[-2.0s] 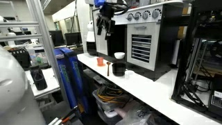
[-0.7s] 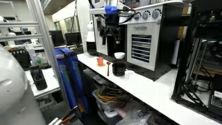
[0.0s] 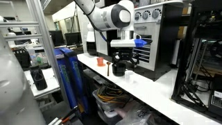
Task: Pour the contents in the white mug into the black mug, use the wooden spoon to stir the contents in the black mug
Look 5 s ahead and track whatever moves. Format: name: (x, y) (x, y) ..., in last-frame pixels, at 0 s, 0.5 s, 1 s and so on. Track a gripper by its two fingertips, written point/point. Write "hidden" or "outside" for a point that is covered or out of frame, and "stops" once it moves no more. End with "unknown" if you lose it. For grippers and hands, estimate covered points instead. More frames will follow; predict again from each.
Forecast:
gripper: (133, 71)/(118, 70) (136, 74)/(121, 73) (134, 79)/(120, 78) (137, 85)/(124, 84) (136, 82)/(123, 82) (136, 82)/(124, 82) (137, 80)/(124, 81) (137, 80)/(125, 80) (134, 82)/(128, 82) (131, 82)/(130, 82) (131, 82)/(129, 82)

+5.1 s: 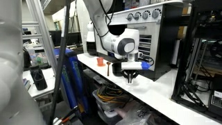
white mug: (130, 77) (129, 72) (129, 68) (128, 65) (129, 64) (129, 63) (129, 62) (129, 61) (128, 60) (125, 61) (124, 61)
gripper: (130, 82)/(129, 82) (129, 79)/(128, 79) (131, 72)/(130, 72) (126, 67)/(125, 67) (126, 66)/(125, 67) (127, 67)/(126, 67) (124, 65)/(124, 65) (127, 62)/(127, 63) (127, 61)/(126, 62) (124, 62)/(123, 63) (123, 62)/(122, 63)

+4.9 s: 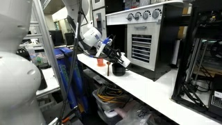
white mug: (124, 61) (124, 61) (124, 61) (124, 58) (124, 57) (124, 57) (123, 57) stops
gripper: (123, 62)/(122, 63) (123, 62)/(122, 63) (123, 62)/(122, 63) (123, 58)/(122, 59) (124, 57)/(123, 58) (124, 57)/(123, 58) (123, 56)/(122, 57) (123, 55)/(123, 56) (123, 56)/(123, 57) (123, 54)/(123, 55) (122, 52)/(122, 53)

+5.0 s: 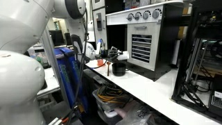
white mug: (123, 56) (123, 57) (123, 57) (123, 57) (123, 57) (123, 57) (122, 57) (123, 56) (124, 55) (125, 53) (125, 51)
gripper: (122, 52)/(122, 53) (122, 53)/(122, 54) (122, 53)/(122, 53) (122, 52)/(122, 53) (122, 52)/(122, 53) (122, 52)/(122, 53) (121, 52)/(121, 52) (121, 51)/(121, 52) (122, 50)/(122, 51) (123, 48)/(123, 49) (124, 47)/(123, 48)

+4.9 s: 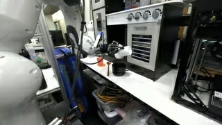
white mug: (125, 51) (124, 51) (122, 49) (123, 50) (124, 50) (125, 51) (127, 57) (128, 57) (125, 56) (128, 56) (136, 56)
gripper: (124, 47)/(123, 48) (123, 48)/(123, 49) (122, 48)/(121, 49) (120, 47)/(119, 48) (122, 49)/(121, 50) (124, 55)/(123, 55) (126, 60)/(124, 60) (126, 60)/(124, 61) (122, 60)/(121, 60) (123, 59)/(122, 59) (130, 60)/(129, 59)

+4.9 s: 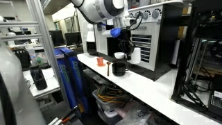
white mug: (135, 56) (142, 58) (149, 62) (153, 65) (152, 74) (154, 81) (153, 81) (152, 81) stops
gripper: (130, 60)/(129, 59) (135, 61)/(134, 61) (142, 66)/(141, 65) (146, 68)/(145, 67) (144, 77)/(144, 76) (147, 83)/(146, 83) (147, 84)/(146, 83) (145, 84)/(145, 83) (145, 85)/(144, 84) (146, 85)/(144, 83) (149, 86)/(142, 80)

